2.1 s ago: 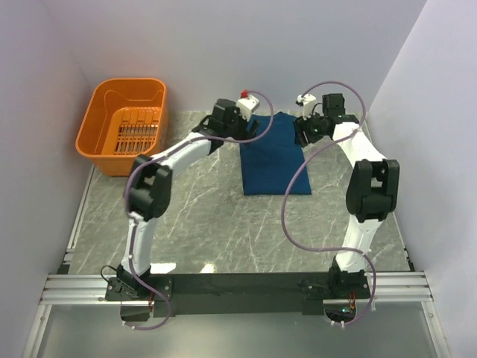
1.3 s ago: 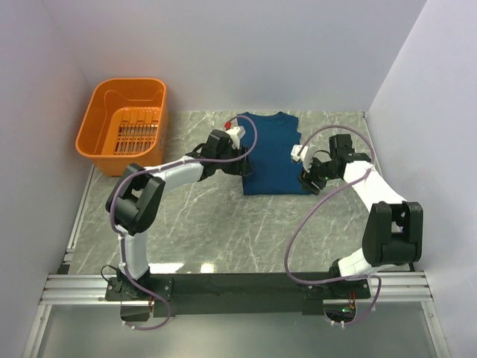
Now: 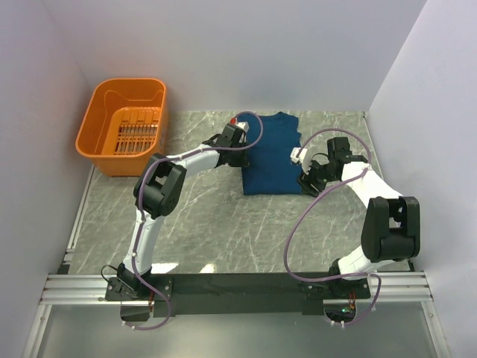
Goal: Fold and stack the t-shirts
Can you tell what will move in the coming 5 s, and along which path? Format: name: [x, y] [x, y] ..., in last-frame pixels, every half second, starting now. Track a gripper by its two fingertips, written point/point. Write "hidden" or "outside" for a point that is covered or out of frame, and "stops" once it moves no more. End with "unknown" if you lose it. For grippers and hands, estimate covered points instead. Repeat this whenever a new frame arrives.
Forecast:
blue t-shirt: [272, 155] [272, 155] [272, 155] [272, 155] [272, 155] [272, 155] [271, 155] [269, 155] [271, 169] [273, 208] [271, 212]
robot's left gripper: [249, 165]/[249, 165] [243, 164]/[248, 164] [231, 159]/[242, 167] [247, 182]/[248, 195] [251, 189]/[251, 202] [249, 188]/[250, 192] [249, 191]/[249, 191] [249, 193]/[249, 193] [250, 202]/[250, 202] [255, 253]/[255, 253] [252, 251]/[252, 251]
robot's right gripper: [301, 192]/[306, 181] [301, 192]/[306, 181] [305, 199]/[305, 184] [308, 201]/[306, 186] [311, 202]/[310, 187] [308, 203]/[306, 189] [303, 199]/[302, 186] [302, 188]/[302, 187] [307, 201]/[307, 201] [314, 246]/[314, 246] [313, 235]/[313, 235]

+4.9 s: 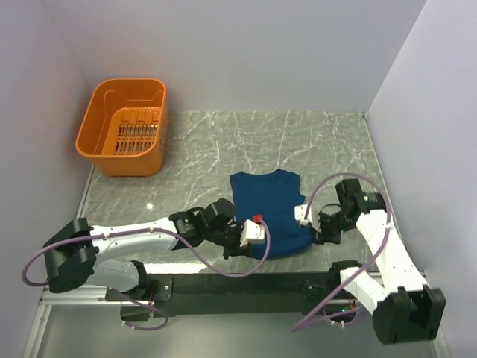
blue t-shirt: [271, 213] [273, 206] [271, 200] [269, 195] [267, 192] [266, 188] stops
robot's left gripper: [252, 254]/[252, 254] [250, 216]/[250, 216] [247, 191]/[247, 191] [242, 176]/[242, 176] [237, 174]/[237, 174] [236, 169]/[236, 169] [228, 158]/[241, 167] [234, 149]/[244, 153] [239, 175]/[247, 176] [231, 167]/[244, 169] [193, 139]/[217, 145]
robot's right gripper: [313, 241]/[313, 241] [306, 208]/[306, 208] [299, 185]/[299, 185] [293, 175]/[293, 175] [286, 172]/[286, 172] [286, 167]/[286, 167] [283, 164]/[289, 160] [282, 157]/[283, 157] [286, 166]/[286, 166] [294, 163]/[301, 162] [289, 172]/[303, 169]

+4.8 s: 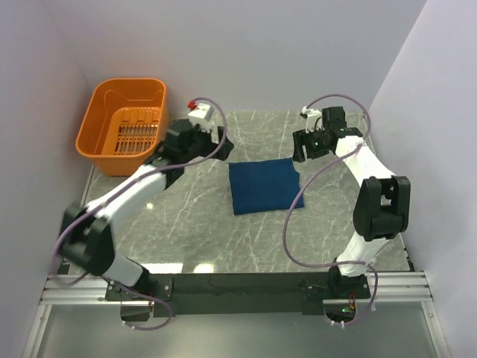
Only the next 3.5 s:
blue t-shirt: [266, 186] [266, 186] [266, 186] [283, 175] [317, 159] [334, 153] stops
robot's left gripper: [212, 139]/[233, 145] [178, 159]/[203, 166] [175, 177]/[199, 182] [175, 177]/[199, 182] [176, 179]/[199, 184] [175, 180]/[199, 184] [158, 177]/[183, 177] [148, 179]/[174, 176]
robot's right gripper: [293, 160]/[307, 155] [287, 178]/[301, 177] [286, 180]/[292, 179] [298, 172]/[298, 172] [345, 151]/[345, 151] [356, 148]/[372, 146] [329, 159]/[347, 153] [355, 166]/[386, 170]

